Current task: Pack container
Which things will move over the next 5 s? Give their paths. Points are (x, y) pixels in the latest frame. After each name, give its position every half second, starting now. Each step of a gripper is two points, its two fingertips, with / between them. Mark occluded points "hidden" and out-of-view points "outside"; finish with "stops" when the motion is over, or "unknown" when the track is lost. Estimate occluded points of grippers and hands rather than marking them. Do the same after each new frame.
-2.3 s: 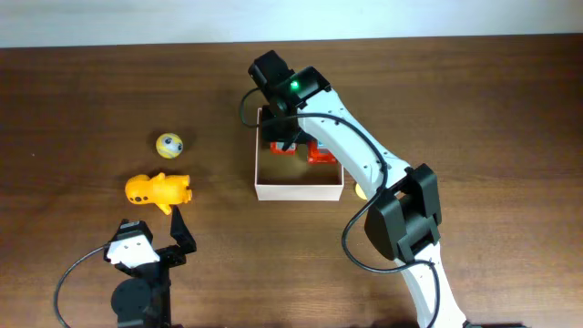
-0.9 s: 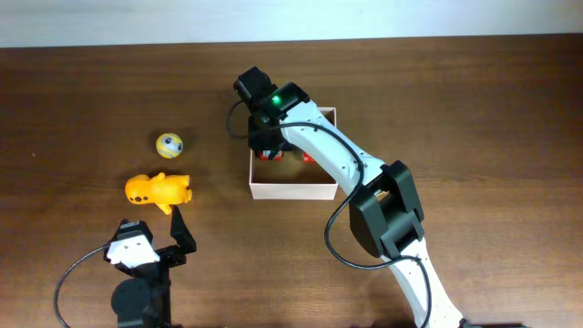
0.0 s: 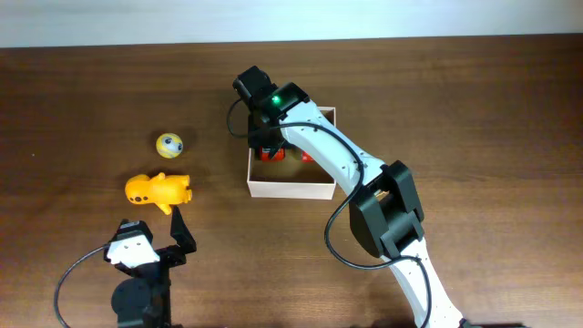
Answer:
robot's right gripper: (258, 139)/(280, 140) (254, 136)/(280, 135) (266, 132)/(292, 129) (291, 113)/(318, 109) (296, 119)/(314, 116) (282, 128)/(295, 124) (279, 132)/(292, 128) (283, 139)/(297, 136) (282, 138)/(295, 134) (278, 141)/(292, 137) (273, 144)/(287, 141)

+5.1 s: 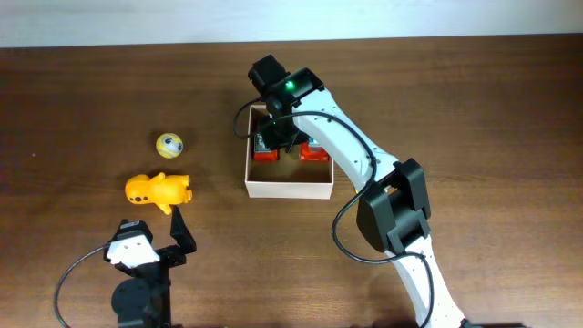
robot's right gripper: (274, 144)/(287, 140) (287, 135)/(301, 132) (307, 108)/(334, 103) (335, 98)/(366, 95) (358, 82)/(397, 80) (393, 166)/(431, 175) (369, 172)/(393, 191) (377, 167)/(394, 188) (377, 168)/(393, 189) (386, 168)/(398, 185) (385, 164)/(396, 180)

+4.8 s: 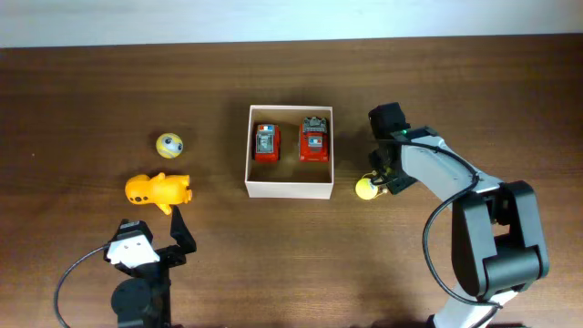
yellow rattle drum with wooden handle: (374, 185) (374, 185) (374, 185) (374, 186) (373, 183) (373, 184) (373, 184) (373, 184) (373, 184) (370, 181) (369, 168)
robot's right gripper: (386, 167)/(397, 183) (383, 166)/(394, 181) (384, 169)/(391, 179) (385, 172)/(388, 177) (385, 173)/(387, 176) (384, 171)/(386, 175) (383, 165)/(384, 167) (381, 164)/(386, 169) (379, 164)/(385, 170) (373, 166)/(378, 171) (374, 167)/(376, 169)

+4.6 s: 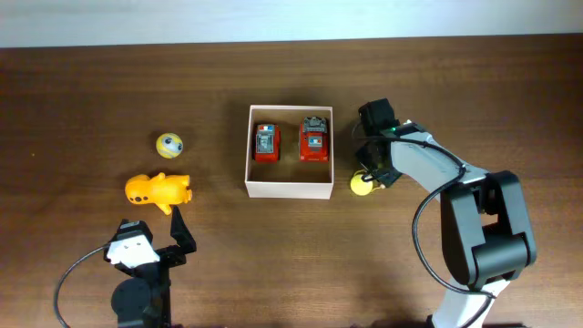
yellow rattle drum with wooden handle: (369, 180) (369, 164) (368, 147) (356, 135) (325, 129) (294, 123) (294, 134) (290, 140) (288, 146) stops
robot's right gripper: (374, 167)/(377, 170) (374, 166)/(376, 168) (370, 151)/(372, 153) (377, 97)/(379, 98) (347, 87)/(350, 88) (292, 100)/(295, 100) (289, 114)/(292, 114) (286, 122)/(288, 122) (278, 127)/(289, 127) (276, 122)/(286, 121) (321, 53)/(354, 55)

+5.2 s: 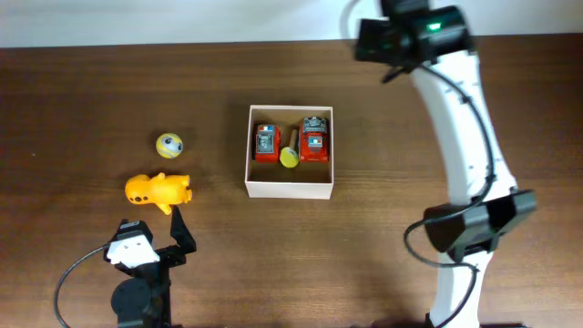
robot's left gripper: (126, 222)/(173, 209) (126, 222)/(173, 209) (126, 222)/(173, 209) (125, 212)/(174, 201) (104, 171)/(160, 163) (144, 181)/(190, 176) (145, 166)/(184, 164) (154, 174)/(182, 172) (146, 169)/(175, 165) (138, 170)/(165, 165) (139, 176)/(165, 171)
robot's right gripper: (374, 45)/(423, 51) (427, 57)/(474, 69) stops

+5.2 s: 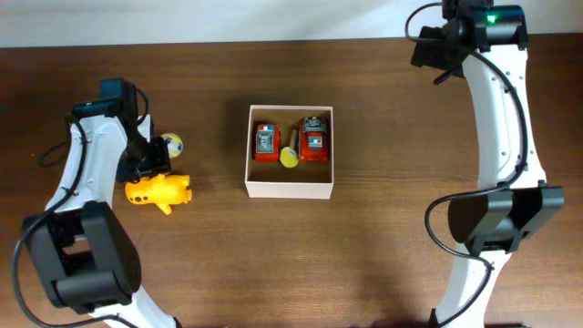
orange rubber animal toy: (159, 191) (159, 191) (159, 191) (151, 163) (186, 141) (274, 135) (297, 154) (295, 164) (296, 164) (296, 162) (300, 160)
robot's left gripper: (141, 178)/(166, 173) (146, 185)/(169, 181) (154, 183)/(161, 181) (148, 163)/(152, 162) (177, 118)/(182, 117) (272, 122)/(277, 122) (294, 139)/(298, 139) (297, 152)/(298, 152) (298, 149)/(299, 149) stops

